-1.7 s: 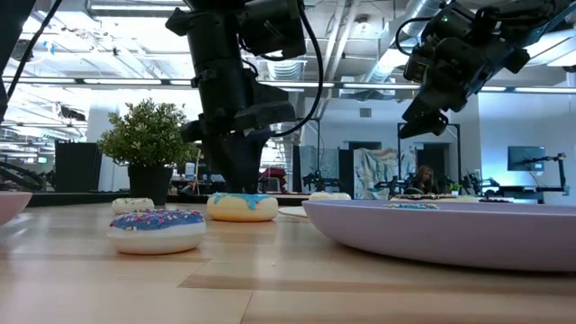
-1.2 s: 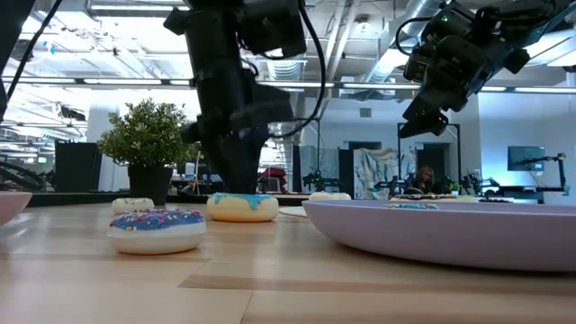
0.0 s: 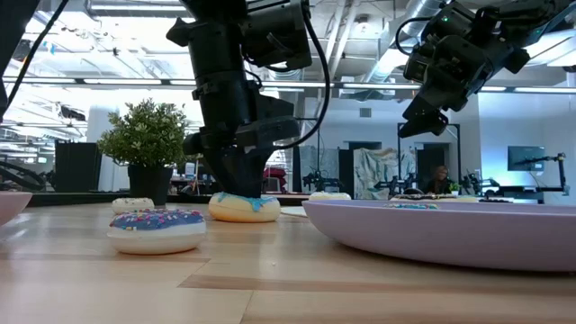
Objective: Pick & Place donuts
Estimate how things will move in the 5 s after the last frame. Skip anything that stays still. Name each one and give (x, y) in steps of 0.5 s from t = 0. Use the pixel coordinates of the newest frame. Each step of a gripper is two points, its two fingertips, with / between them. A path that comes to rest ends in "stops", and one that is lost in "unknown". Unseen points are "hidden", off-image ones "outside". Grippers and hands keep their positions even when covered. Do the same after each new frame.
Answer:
large donut with light blue icing: (244, 208) (244, 208) (245, 208) (247, 208) (248, 209) (248, 209) (248, 209) (248, 209) (220, 172) (192, 136) (152, 111)
robot's left gripper: (244, 211)/(256, 214) (245, 212)/(254, 214) (248, 193)/(257, 194) (248, 171)/(257, 172) (243, 180)/(264, 182) (237, 207)/(256, 213) (237, 207)/(250, 212) (238, 208)/(248, 212) (235, 199)/(244, 202) (218, 177)/(226, 177) (151, 113)/(153, 113)
robot's right gripper: (403, 119)/(398, 136) (403, 119)/(398, 136) (402, 119)/(398, 136) (402, 118)/(398, 136) (402, 118)/(399, 137) (401, 117)/(398, 136) (401, 117)/(398, 136) (401, 117)/(398, 136) (401, 117)/(398, 136) (401, 117)/(398, 136) (391, 109)/(396, 133)

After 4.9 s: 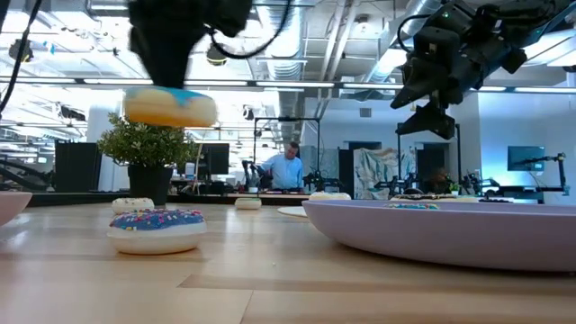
large donut with light blue icing: (170, 107) (82, 128) (9, 147) (2, 161) (1, 179) (0, 180) (1, 180) (0, 180) (1, 182) hidden hidden
robot's left gripper: (168, 113)/(172, 111) (84, 128)/(86, 126) outside outside outside outside outside outside outside outside outside

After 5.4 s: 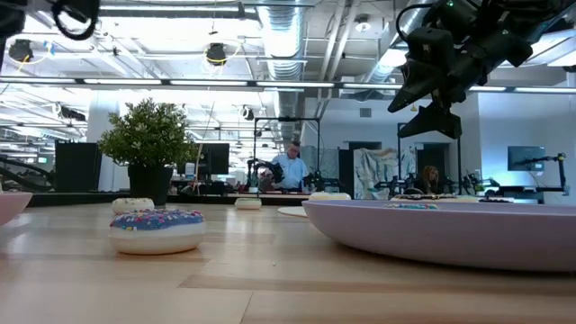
small purple sprinkled donut: hidden hidden hidden hidden hidden hidden hidden hidden (525, 118) (515, 142) (501, 184)
robot's left gripper: outside (125, 101)/(125, 101) (273, 60)/(273, 60) (234, 64)/(234, 64) (199, 61)/(199, 61) (196, 65)/(196, 65) (196, 65)/(196, 65) (196, 65)/(196, 65) (196, 63)/(196, 63) (191, 62)/(191, 62) (187, 60)/(187, 60)
robot's right gripper: (389, 113)/(397, 136) (389, 113)/(397, 136) (390, 108)/(399, 133) (466, 108)/(480, 124) (528, 142)/(557, 152) (537, 194)/(563, 194) (558, 225)/outside (571, 235)/outside (544, 177)/(565, 185) (512, 139)/(518, 157) (483, 217)/(496, 220)

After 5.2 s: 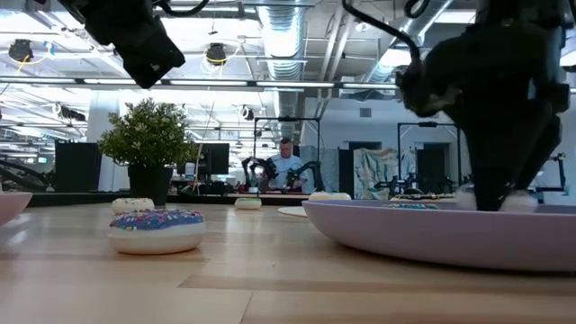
small purple sprinkled donut: (496, 202) (492, 195) (492, 207) (492, 218) stops
robot's left gripper: (186, 59)/(186, 59) (185, 58)/(185, 58) (185, 58)/(185, 58) (185, 58)/(185, 58) (185, 55)/(185, 55) (200, 80)/(200, 79) (176, 127)/(186, 116) (156, 142)/(175, 130) (121, 198)/(152, 195) (120, 213)/(151, 212) (123, 213)/(145, 213)
robot's right gripper: (485, 213)/(498, 215) (482, 204)/(496, 208) (479, 204)/(494, 208) (478, 201)/(498, 206) (452, 73)/(461, 100) (490, 82)/(495, 108) (499, 107)/(506, 131) (496, 108)/(503, 131) (492, 104)/(502, 129) (489, 100)/(500, 127) (489, 100)/(500, 127)

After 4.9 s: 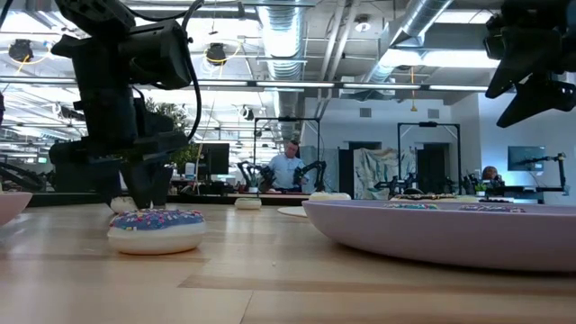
small purple sprinkled donut: (492, 218) (492, 218) (492, 218) (492, 218) (492, 218) (487, 218) (482, 218) stops
small white sprinkled donut: (131, 206) (131, 203) (237, 117) (345, 100) (375, 167) (374, 185) (373, 203) (372, 217) stops
lavender plate: (481, 233) (481, 233) (481, 233) (481, 233) (481, 233) (475, 233) (468, 232) (463, 232) stops
robot's left gripper: (122, 213)/(146, 213) (126, 211)/(148, 209) (239, 114)/(260, 101) (352, 120)/(382, 107) (363, 187)/(409, 174) (345, 234)/(394, 229) (341, 234)/(398, 228) (291, 143)/(331, 138) (294, 36)/(295, 36) (330, 41)/(330, 41) (235, 63)/(235, 63)
robot's right gripper: (489, 100)/(500, 127) (489, 100)/(500, 127) (489, 100)/(500, 127) (488, 98)/(498, 125) (492, 101)/(500, 127) (493, 101)/(500, 126) (494, 101)/(501, 127) (495, 101)/(501, 127) (494, 100)/(500, 126) (481, 99)/(489, 124) (426, 105)/(445, 126)

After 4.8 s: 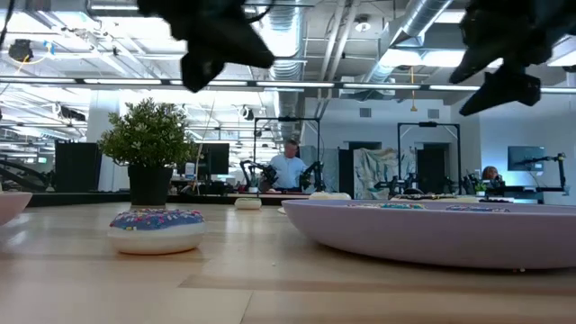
large chocolate sprinkled donut: (424, 203) (424, 203) (424, 203) (424, 203) (424, 203) (425, 203) (361, 173) (297, 143) (251, 146) (232, 200) (228, 211)
robot's left gripper: (274, 59)/(274, 59) (203, 57)/(203, 57) (198, 65)/(198, 65) (194, 80)/(194, 80) (192, 84)/(192, 84) (192, 84)/(192, 84) (192, 83)/(192, 83) (184, 88)/(184, 88) (182, 72)/(182, 72) (179, 76)/(179, 76) (182, 80)/(183, 69)
robot's right gripper: (450, 88)/(460, 116) (416, 132)/(445, 144) (430, 177)/(467, 179) (426, 205)/(464, 205) (429, 207)/(454, 208) (434, 208)/(449, 208) (422, 198)/(437, 199) (321, 109)/(334, 119) (247, 159)/(264, 168) (247, 145)/(274, 160) (355, 95)/(363, 109)

